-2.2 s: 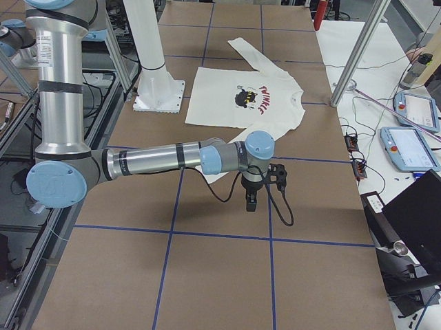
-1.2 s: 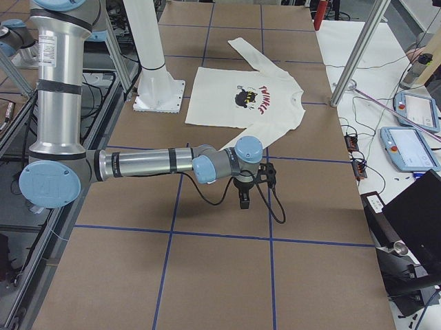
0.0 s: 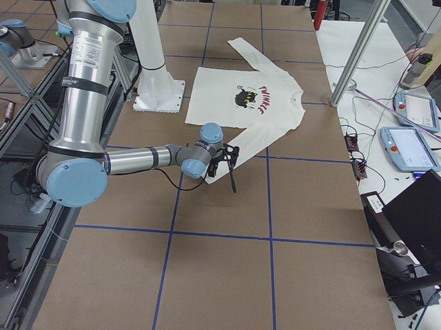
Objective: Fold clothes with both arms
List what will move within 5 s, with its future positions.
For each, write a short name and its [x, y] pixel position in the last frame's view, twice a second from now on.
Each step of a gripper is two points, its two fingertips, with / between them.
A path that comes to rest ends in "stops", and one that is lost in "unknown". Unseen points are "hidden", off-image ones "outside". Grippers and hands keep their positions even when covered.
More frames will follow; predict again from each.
cream long-sleeved shirt: [247, 102] [247, 102] [247, 102] [247, 102] [247, 102] [247, 101] [248, 98] [249, 94] stops
robot's left gripper: outside outside outside outside outside outside outside outside outside [250, 3]/[246, 8] [246, 25]/[245, 31]
robot's right gripper: [219, 158]/[214, 174] [212, 165]/[206, 179] [210, 171]/[205, 183] [210, 175]/[205, 186] [209, 180]/[207, 184] [212, 169]/[212, 169] [238, 117]/[238, 117] [257, 70]/[257, 70] [252, 56]/[252, 56] [252, 47]/[249, 54] [260, 54]/[254, 68]

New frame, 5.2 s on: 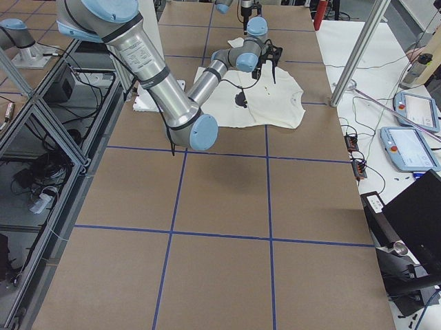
robot's left gripper: [245, 30]/[244, 35] [242, 35]/[242, 39] [241, 37]/[240, 41] [240, 40]/[240, 40] [239, 39]/[239, 39] [240, 36]/[239, 41] [240, 38]/[239, 41] [240, 39]/[239, 40] [239, 39]/[239, 40] [236, 39]/[236, 39] [248, 40]/[248, 40]
robot's right gripper: [263, 64]/[257, 79] [264, 71]/[259, 86] [264, 71]/[259, 86] [264, 71]/[258, 86] [263, 71]/[257, 86] [263, 71]/[257, 86] [263, 70]/[257, 86] [263, 70]/[257, 86] [263, 70]/[257, 86] [261, 71]/[256, 87] [265, 84]/[259, 102]

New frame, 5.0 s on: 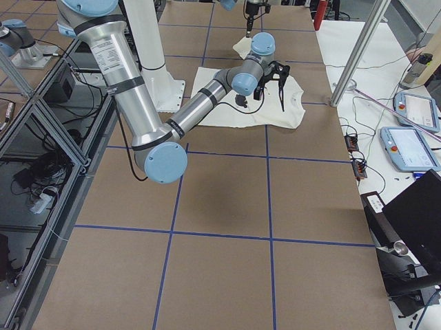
robot's left gripper: [246, 39]/[246, 39] [256, 57]/[256, 57] [257, 98]/[257, 99] [254, 97]/[256, 100] [259, 65]/[261, 67] [258, 55]/[259, 58] [257, 55]/[259, 58] [257, 55]/[259, 58] [257, 55]/[259, 57] [250, 55]/[252, 57] [220, 58]/[222, 63]
robot's right gripper: [265, 82]/[259, 99] [265, 106]/[261, 125] [264, 108]/[260, 128] [263, 106]/[259, 126] [246, 96]/[240, 112] [210, 100]/[202, 111] [192, 111]/[184, 119] [188, 117]/[182, 123] [187, 122]/[184, 125] [186, 120]/[186, 120] [187, 117]/[187, 117]

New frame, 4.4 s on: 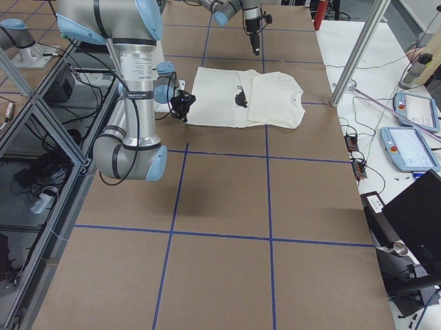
robot's left gripper: [254, 54]/[256, 56] [226, 57]/[228, 61] [208, 62]/[210, 67] [199, 65]/[201, 70] [195, 66]/[197, 71] [196, 67]/[197, 71] [196, 68]/[197, 70] [196, 69]/[196, 69] [193, 65]/[193, 65] [184, 61]/[184, 61] [202, 60]/[202, 60]
robot's right gripper: [186, 122]/[186, 122] [187, 117]/[187, 117] [188, 117]/[188, 117] [188, 117]/[188, 117] [188, 117]/[188, 117] [188, 117]/[188, 117] [189, 118]/[189, 118] [188, 118]/[188, 118] [187, 117]/[187, 117] [176, 117]/[176, 117] [201, 108]/[201, 108]

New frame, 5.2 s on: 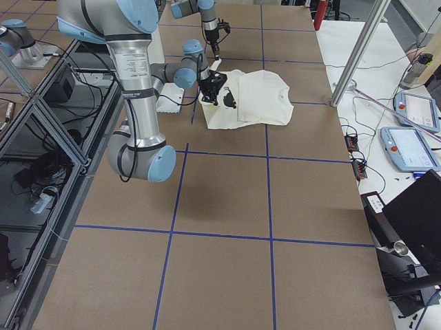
cream long-sleeved shirt: [248, 97] [254, 97] [261, 97] stops
robot's left gripper: [219, 60]/[219, 60] [250, 59]/[250, 59] [267, 65]/[267, 65] [274, 65]/[274, 65] [275, 63]/[276, 66] [275, 54]/[277, 57] [272, 49]/[274, 51] [272, 47]/[274, 49] stops
robot's right gripper: [219, 105]/[219, 105] [259, 114]/[259, 114] [278, 122]/[278, 122] [283, 123]/[283, 123] [283, 120]/[283, 120] [268, 113]/[266, 116] [247, 114]/[242, 120] [235, 120]/[229, 125] [232, 123]/[227, 128] [234, 125]/[229, 129] [235, 125]/[231, 129]

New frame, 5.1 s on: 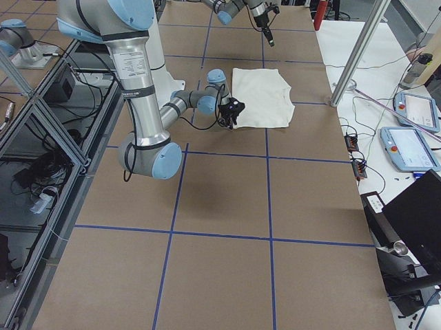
cream long-sleeved shirt: [262, 98] [262, 98] [262, 98] [262, 98] [260, 99] [258, 100] [251, 102] [228, 110] [205, 118] stops
robot's left gripper: [270, 44]/[272, 47] [270, 44]/[272, 47] [270, 45]/[272, 47] [270, 44]/[271, 46] [270, 44]/[272, 46] [270, 44]/[271, 46] [270, 44]/[271, 46] [268, 44]/[270, 46] [259, 50]/[260, 52] [229, 71]/[232, 72] [214, 79]/[217, 82]
robot's right gripper: [235, 125]/[231, 129] [235, 124]/[230, 129] [235, 124]/[230, 129] [234, 126]/[231, 129] [233, 126]/[233, 126] [231, 123]/[231, 123] [218, 120]/[218, 120] [176, 118]/[176, 118] [154, 116]/[152, 118] [198, 105]/[190, 116] [223, 101]/[215, 115]

